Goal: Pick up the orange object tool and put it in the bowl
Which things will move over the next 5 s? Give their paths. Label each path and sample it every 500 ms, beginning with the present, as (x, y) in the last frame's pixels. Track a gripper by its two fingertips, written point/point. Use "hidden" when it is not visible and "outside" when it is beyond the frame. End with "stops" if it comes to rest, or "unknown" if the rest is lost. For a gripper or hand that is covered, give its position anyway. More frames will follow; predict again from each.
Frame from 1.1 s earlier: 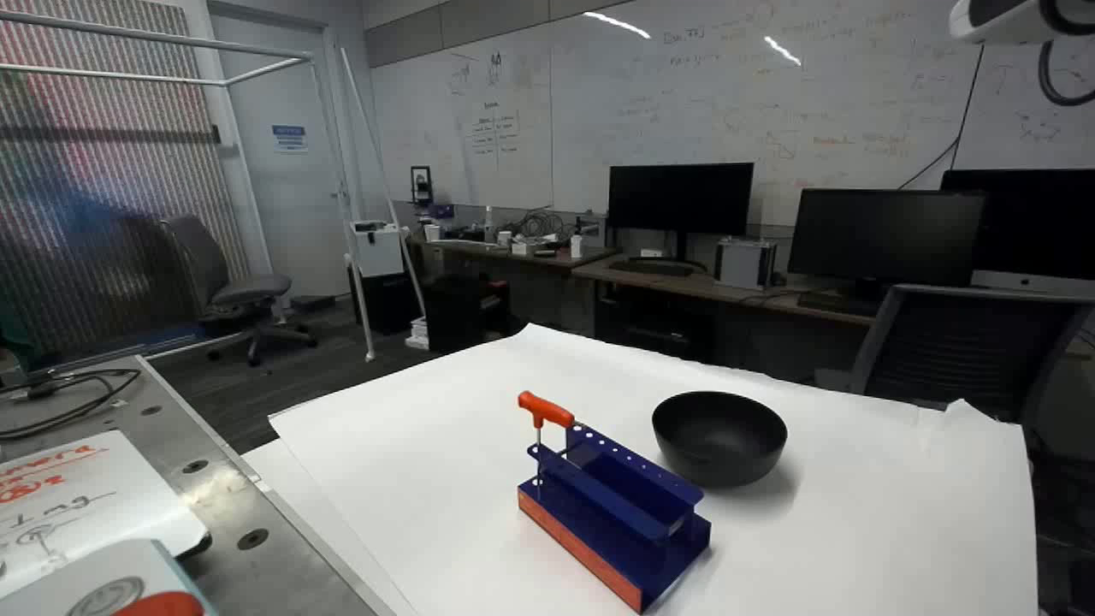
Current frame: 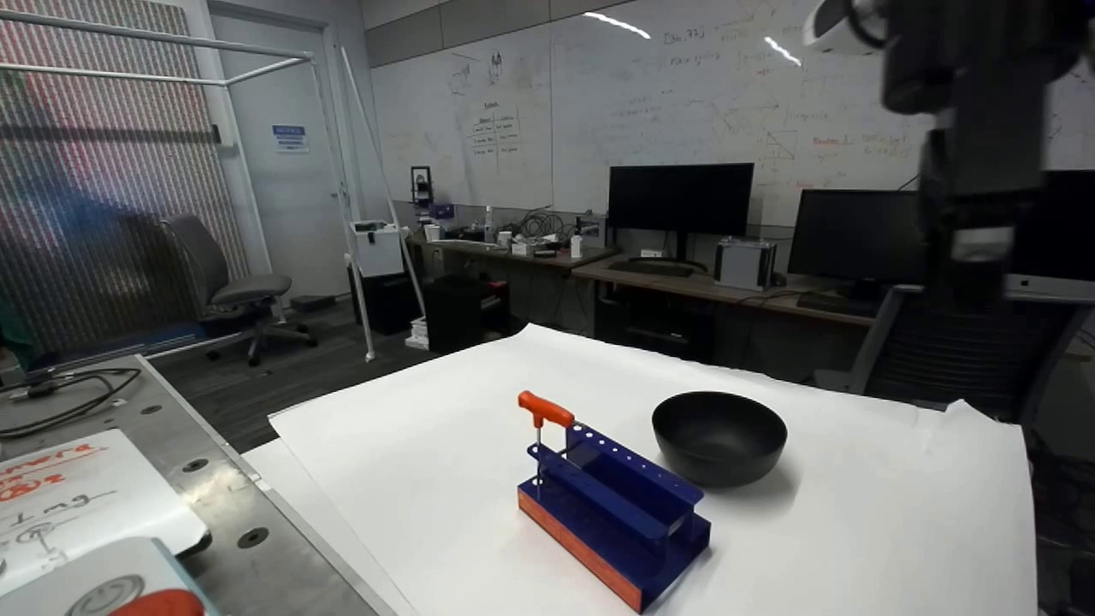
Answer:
orange T-handle hex key: (546, 426) (546, 426) (546, 426) (546, 426) (546, 426) (543, 424) (555, 341) (627, 308) (691, 349) (715, 406) (686, 444)
gripper: (945, 304)/(971, 314) (685, 302)/(636, 318) (594, 338)/(541, 363) (577, 374)/(525, 402) (574, 399)/(535, 424) (549, 420)/(538, 427) (545, 330)/(532, 336) (629, 282)/(616, 288) (717, 342)/(704, 349) (725, 401)/(712, 408) (697, 398)/(650, 414)

